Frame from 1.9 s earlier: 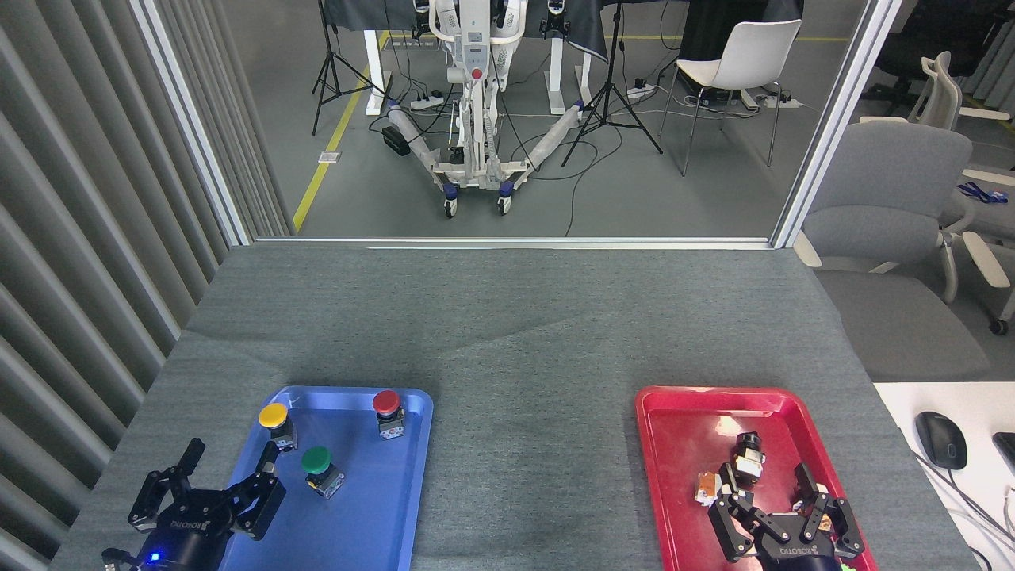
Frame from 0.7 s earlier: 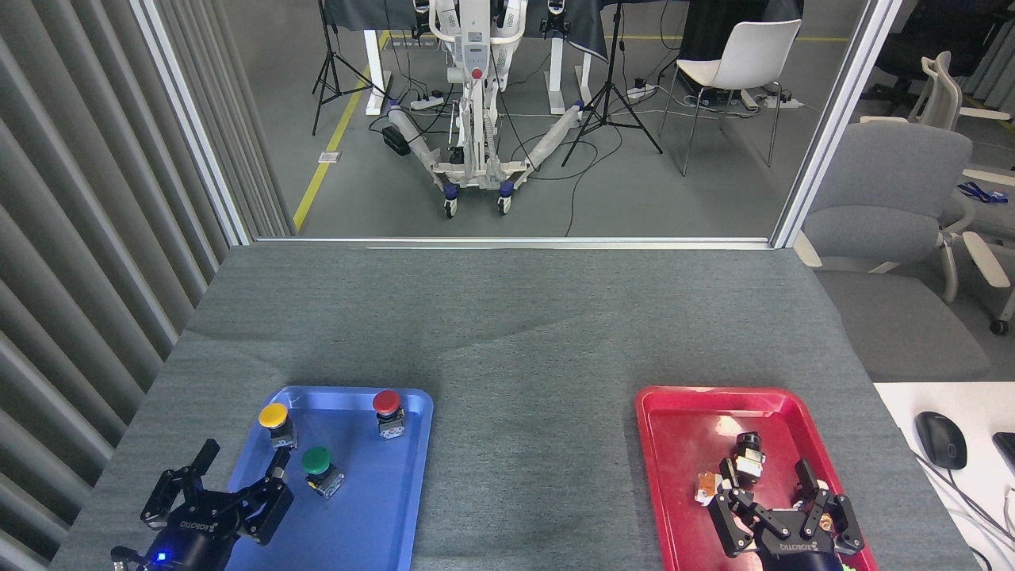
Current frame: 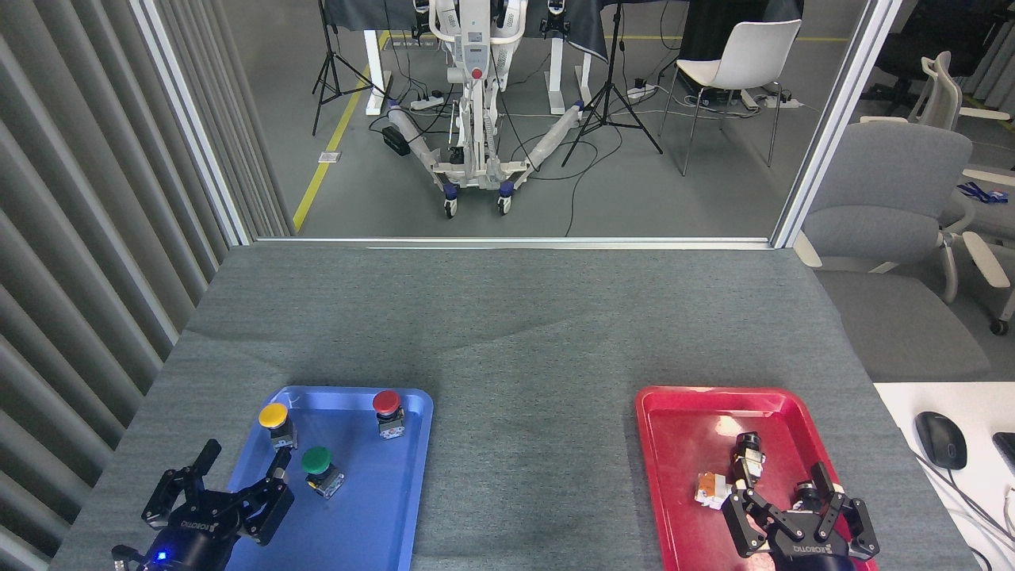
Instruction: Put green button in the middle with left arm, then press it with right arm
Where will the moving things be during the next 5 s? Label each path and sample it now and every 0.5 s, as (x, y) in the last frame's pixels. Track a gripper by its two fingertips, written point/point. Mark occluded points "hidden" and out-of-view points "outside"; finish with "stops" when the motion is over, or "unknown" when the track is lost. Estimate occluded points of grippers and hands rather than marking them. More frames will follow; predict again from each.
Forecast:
green push button: (322, 471) (322, 471) (322, 471) (322, 471) (322, 471) (322, 471) (323, 468) (393, 418) (507, 426) (534, 453) (546, 474)
robot's left gripper: (218, 437)/(281, 443) (217, 433)/(281, 440) (271, 447)/(323, 469) (290, 470)/(338, 490) (280, 457)/(329, 472) (306, 451)/(341, 460) (331, 453)/(331, 453) (406, 399)/(406, 399) (517, 410)/(517, 410) (539, 440)/(540, 440) (550, 460)/(555, 464)

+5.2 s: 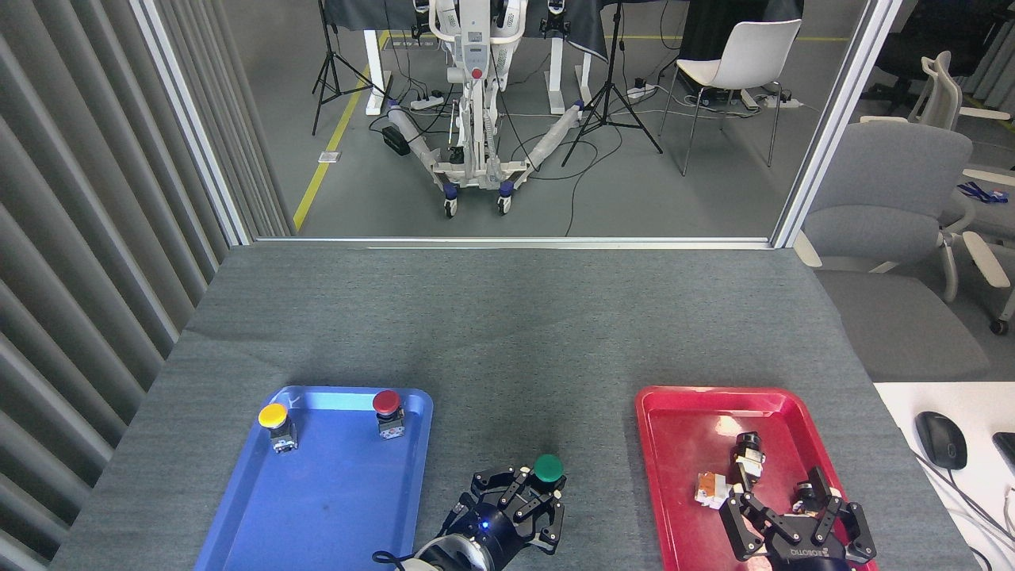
robot's left gripper: (547, 460)/(561, 470) (533, 449)/(583, 486) (534, 452)/(586, 490) (396, 449)/(461, 465) (286, 463)/(356, 464) (257, 431)/(325, 432) (257, 419)/(323, 418) (245, 421)/(312, 419) (228, 422)/(296, 419) (215, 424)/(283, 418) (206, 437)/(274, 429)
robot's right gripper: (811, 468)/(740, 466) (810, 469)/(739, 467) (809, 473)/(739, 471) (809, 473)/(739, 471) (804, 472)/(739, 470) (694, 461)/(694, 461) (588, 450)/(588, 450) (543, 449)/(543, 449) (561, 462)/(561, 462) (561, 464)/(561, 464) (612, 409)/(560, 421)

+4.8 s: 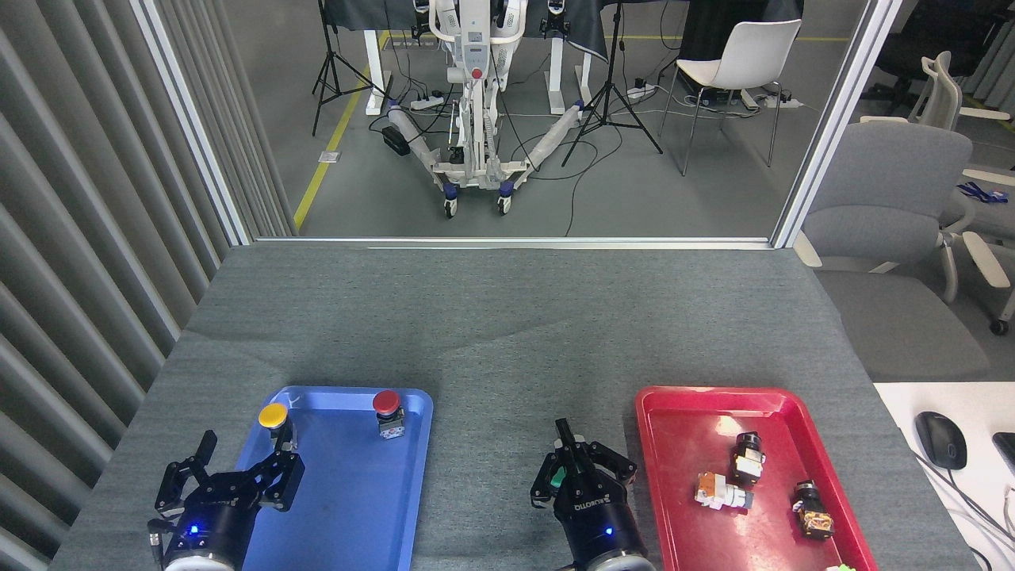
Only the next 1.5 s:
robot's right gripper: (563, 425)/(563, 425) (698, 422)/(630, 431) (802, 460)/(730, 462) (826, 466)/(752, 467)

